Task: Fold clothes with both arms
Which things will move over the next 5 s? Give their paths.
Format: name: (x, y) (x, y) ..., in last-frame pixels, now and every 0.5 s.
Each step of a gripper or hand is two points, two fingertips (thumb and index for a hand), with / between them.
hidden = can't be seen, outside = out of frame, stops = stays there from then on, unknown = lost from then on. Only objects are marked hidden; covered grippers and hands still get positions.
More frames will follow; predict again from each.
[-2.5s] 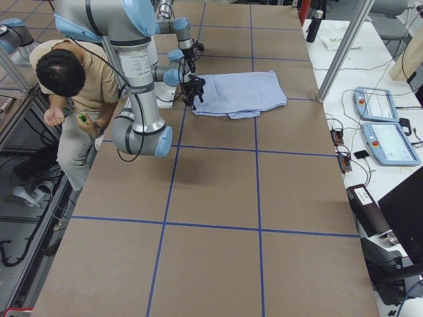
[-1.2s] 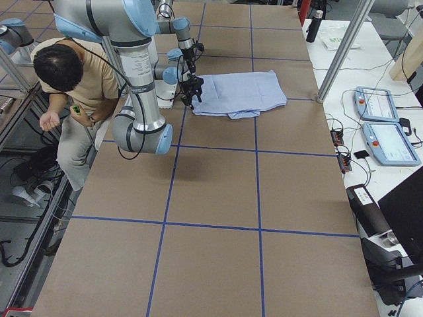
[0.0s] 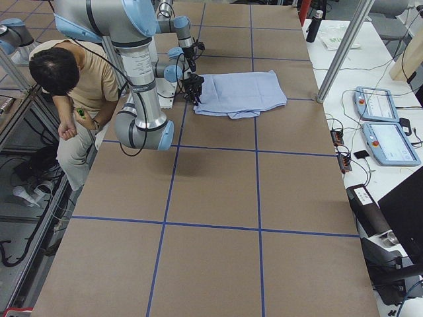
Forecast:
light blue shirt: (240, 94) (240, 93) (241, 93) (239, 92) (235, 91) (231, 91) (231, 90) (233, 89) (235, 90) stops
hand on the left: (76, 133)/(71, 137) (72, 142)/(66, 147) (69, 151)/(62, 156) (71, 153)/(65, 158) (80, 148)/(76, 154) (89, 143)/(87, 149) (95, 142)/(92, 149) (95, 144)/(93, 151) stops
robot's left gripper: (194, 78)/(194, 78) (194, 78)/(194, 78) (194, 76)/(195, 76) (191, 61)/(191, 61) (188, 46)/(188, 46) (209, 53)/(209, 53) (229, 51)/(229, 51) (245, 59)/(245, 59) (248, 66)/(248, 66) (249, 67)/(249, 67) (249, 66)/(250, 70)
robot's right gripper: (199, 103)/(197, 105) (199, 104)/(198, 104) (201, 97)/(201, 98) (198, 84)/(197, 84) (193, 76)/(192, 76) (211, 76)/(211, 76) (229, 75)/(229, 76) (243, 79)/(242, 80) (249, 84)/(248, 84) (251, 86)/(251, 86) (254, 84)/(252, 88)

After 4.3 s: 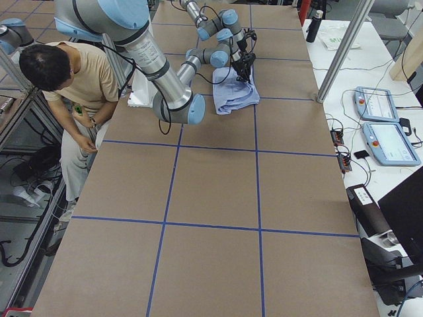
hand on the left: (94, 146)/(94, 152) (93, 146)/(91, 151) (91, 145)/(89, 151) (92, 146)/(89, 151) (91, 146)/(89, 150) (90, 143)/(88, 148) (90, 141)/(87, 146) outside outside outside outside
robot's left gripper: (248, 67)/(248, 67) (249, 68)/(249, 68) (250, 61)/(251, 67) (249, 38)/(247, 46) (250, 7)/(244, 15) outside outside outside stops
robot's right gripper: (251, 84)/(251, 85) (252, 86)/(251, 87) (258, 78)/(255, 86) (261, 74)/(258, 85) (255, 101)/(257, 115) (234, 153)/(240, 172) (214, 177)/(217, 198) (208, 186)/(208, 208) (196, 195)/(194, 218) (197, 198)/(196, 221) (201, 197)/(200, 220)

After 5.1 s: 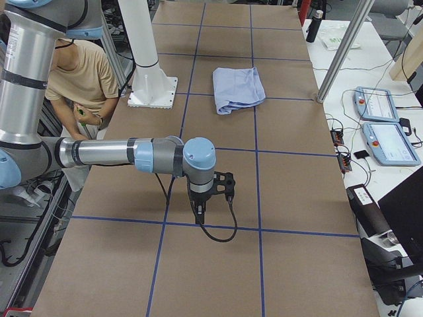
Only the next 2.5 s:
green and yellow tape measure: (80, 111) hidden hidden hidden hidden (71, 122)
hand on the right: (77, 106)/(75, 112) (69, 113)/(67, 119) (61, 120)/(59, 125) (59, 122)/(57, 127) (64, 119)/(62, 125) (69, 117)/(67, 123)

